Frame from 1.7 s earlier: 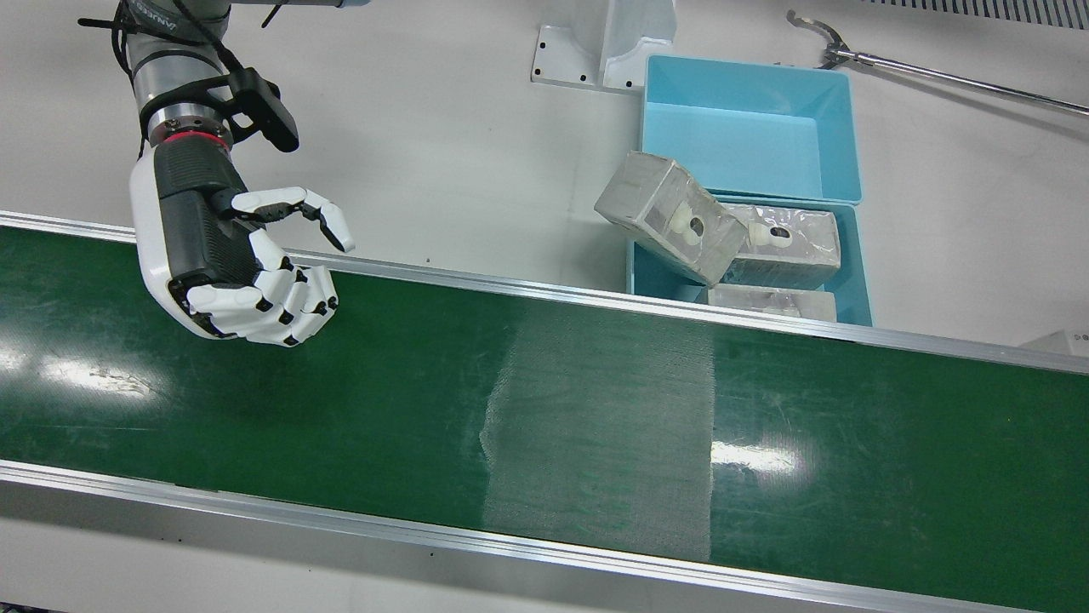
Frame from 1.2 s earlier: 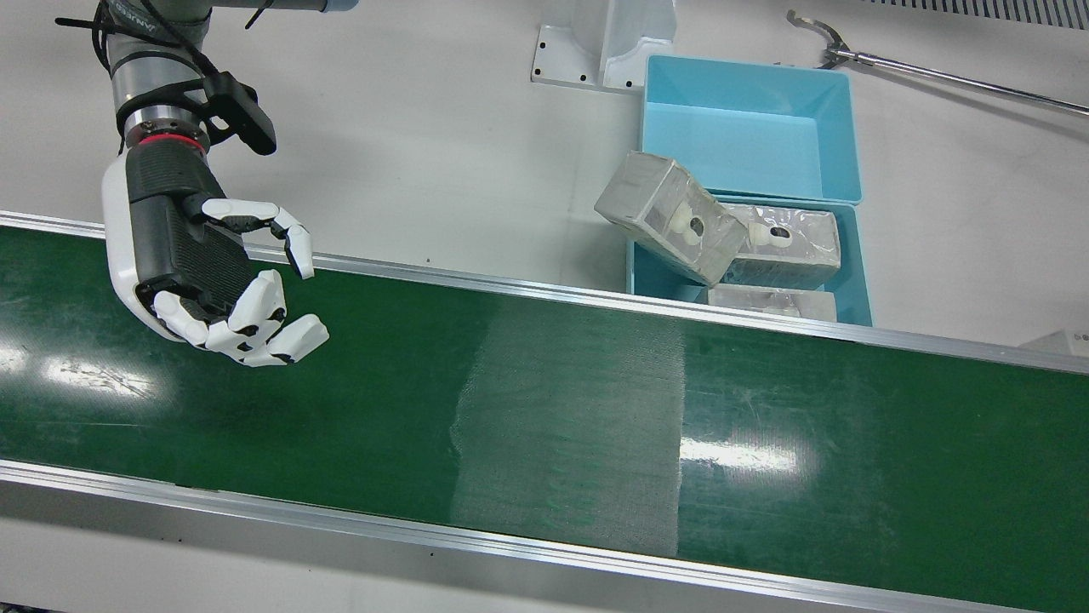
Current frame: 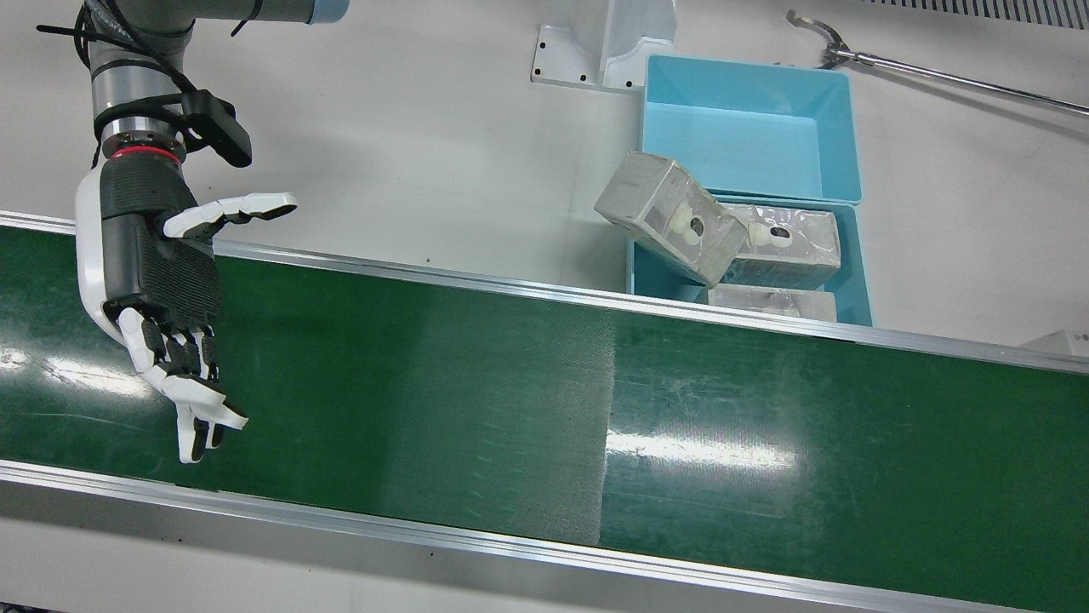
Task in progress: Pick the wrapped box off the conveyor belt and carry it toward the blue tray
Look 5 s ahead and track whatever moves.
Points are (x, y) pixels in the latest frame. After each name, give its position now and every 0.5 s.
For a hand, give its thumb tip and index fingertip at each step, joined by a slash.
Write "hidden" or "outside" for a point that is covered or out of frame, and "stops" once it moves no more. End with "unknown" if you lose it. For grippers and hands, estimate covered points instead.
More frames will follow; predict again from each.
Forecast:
plastic-wrapped white box: hidden hidden hidden (1077, 463) (1066, 457) (1054, 450) (1040, 443) (1025, 436) (1006, 430) (982, 425) (958, 420)
five-fingered robot hand: (294, 203)/(245, 422) (296, 218)/(243, 421) (298, 233)/(241, 420) (301, 241)/(242, 418) (305, 241)/(248, 415) (316, 241)/(259, 411) (333, 242)/(274, 405) (350, 243)/(289, 399) (359, 245)/(299, 397) (363, 248)/(305, 397) (366, 250)/(310, 396)

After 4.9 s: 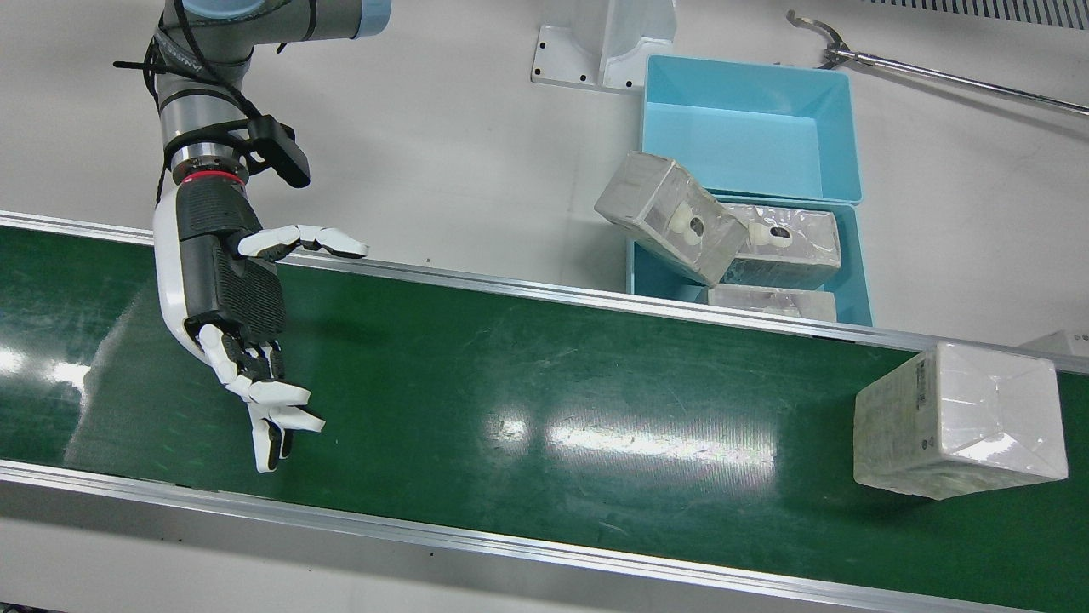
plastic-wrapped white box: (961, 421) (934, 417) (907, 414) (872, 409) (836, 404) (801, 399) (755, 392) (709, 386) (670, 380) (644, 376) (618, 371)
five-fingered robot hand: (366, 250)/(310, 397) (371, 246)/(315, 394) (376, 242)/(320, 392) (377, 241)/(321, 387) (378, 240)/(322, 383) (379, 238)/(323, 378) (393, 242)/(340, 381) (408, 245)/(358, 384) (415, 240)/(371, 388) (408, 222)/(374, 392) (402, 204)/(378, 396)

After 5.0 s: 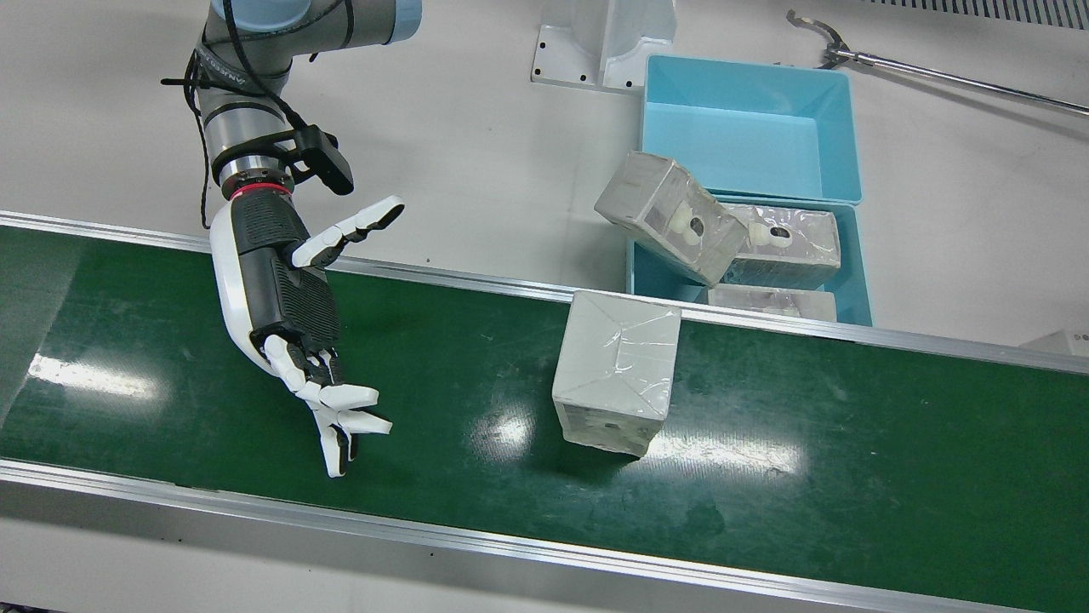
plastic-wrapped white box: (616, 371) (572, 367) (531, 361) (502, 355) (493, 346) (521, 318) (563, 260) (604, 203) (657, 181) (720, 189) (782, 197)
five-fingered robot hand: (402, 203)/(378, 397) (419, 238)/(387, 400) (437, 267)/(400, 401) (462, 266)/(431, 397) (481, 264)/(459, 392) (500, 245)/(492, 361) (536, 204)/(534, 291) (573, 163)/(577, 222) (623, 149)/(638, 194) (685, 157)/(714, 201) (747, 165)/(790, 207)

